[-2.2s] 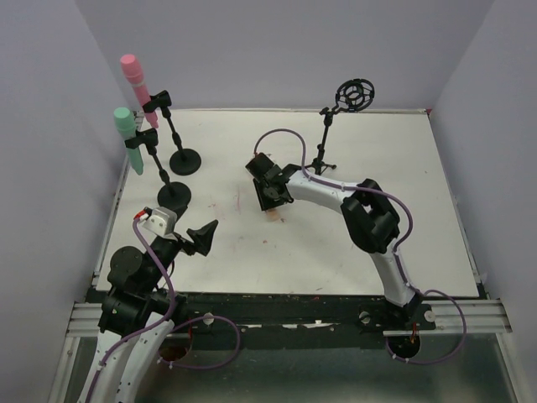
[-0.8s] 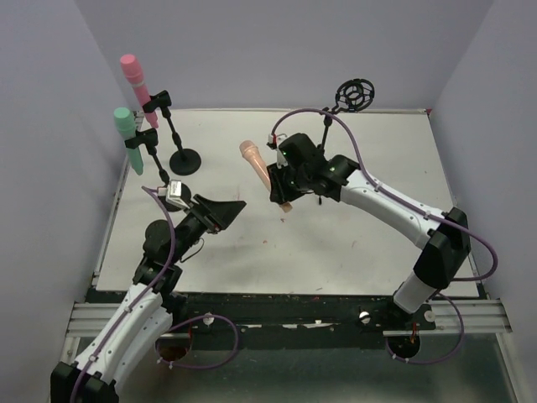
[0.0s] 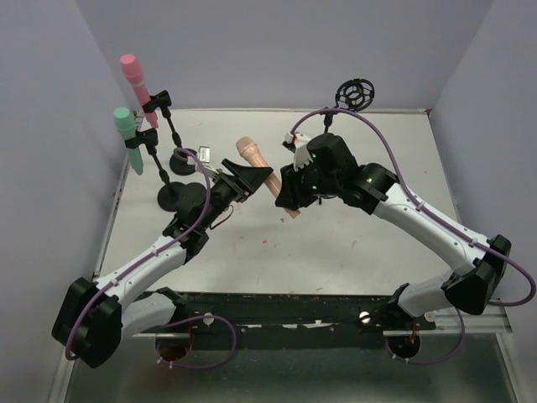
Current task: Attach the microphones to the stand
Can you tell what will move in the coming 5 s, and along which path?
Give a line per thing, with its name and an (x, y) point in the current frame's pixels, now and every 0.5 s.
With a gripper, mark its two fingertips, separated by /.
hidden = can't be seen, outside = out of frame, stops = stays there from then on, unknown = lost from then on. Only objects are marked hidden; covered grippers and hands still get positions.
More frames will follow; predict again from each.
peach microphone: (268, 177) (265, 181) (260, 176) (257, 120) (297, 93) (309, 132) (320, 156) (331, 177) (333, 162) (335, 148) (343, 111)
robot's left gripper: (262, 174)/(271, 167) (268, 168)/(271, 166) (258, 163)/(263, 164) (253, 101)/(262, 106) (298, 76)/(307, 81) (318, 140)/(324, 148) (332, 161)/(337, 169) (337, 164)/(343, 172) (339, 164)/(344, 171) (325, 163)/(339, 181) (266, 171)/(287, 190)
robot's right gripper: (276, 203)/(285, 197) (279, 210)/(287, 204) (289, 201)/(312, 180) (358, 122)/(395, 108) (341, 159)/(364, 137) (331, 164)/(335, 131) (323, 168)/(320, 150) (323, 165)/(319, 147) (321, 159)/(320, 147) (323, 135)/(324, 122) (334, 81)/(342, 66)

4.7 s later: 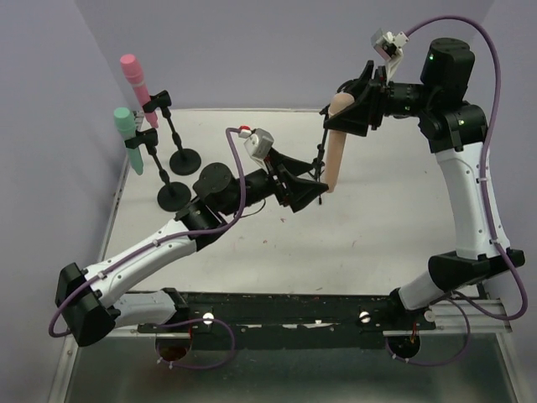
peach microphone: (336, 143) (347, 95) (358, 56) (361, 54) (356, 67) (351, 81) (353, 93) (355, 102) stops
robot's left gripper: (312, 165)/(327, 183) (248, 182)/(270, 200) (234, 195)/(257, 209) (233, 198)/(256, 211) (233, 205)/(255, 217) (233, 209)/(254, 220) (231, 208)/(252, 220) (263, 188)/(284, 203) (293, 164)/(311, 184) (261, 202)/(279, 222) (252, 206)/(272, 223)
robot's right gripper: (324, 122)/(326, 108) (336, 66)/(347, 50) (346, 34)/(362, 19) (348, 34)/(366, 20) (334, 49)/(350, 34) (328, 69)/(344, 56) (326, 84)/(352, 62) (349, 133)/(374, 114) (330, 194)/(347, 179) (319, 157)/(335, 138) (313, 136)/(321, 127)

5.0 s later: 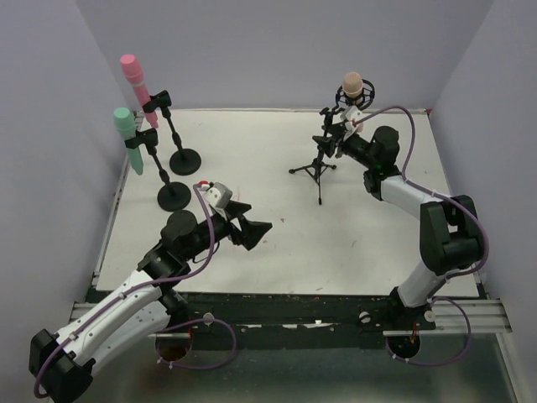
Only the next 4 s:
peach microphone: (355, 102) (378, 93) (437, 94) (450, 101) stops
black tripod stand with ring mount: (328, 137) (352, 128) (403, 130) (414, 135) stops
robot's left gripper: (252, 207)/(272, 223) (249, 206)/(268, 223) (244, 210)/(263, 228) (242, 215)/(260, 233) (238, 216)/(256, 235) (238, 216)/(257, 233) (230, 189)/(254, 204) (212, 189)/(238, 207) (198, 202)/(224, 221)
robot's right gripper: (313, 136)/(321, 127) (328, 126)/(330, 124) (406, 116)/(408, 115) (399, 124)/(404, 122) (392, 136)/(408, 129) (394, 157)/(411, 150) (396, 181)/(419, 172) (402, 158)/(428, 155) (408, 157)/(439, 155)

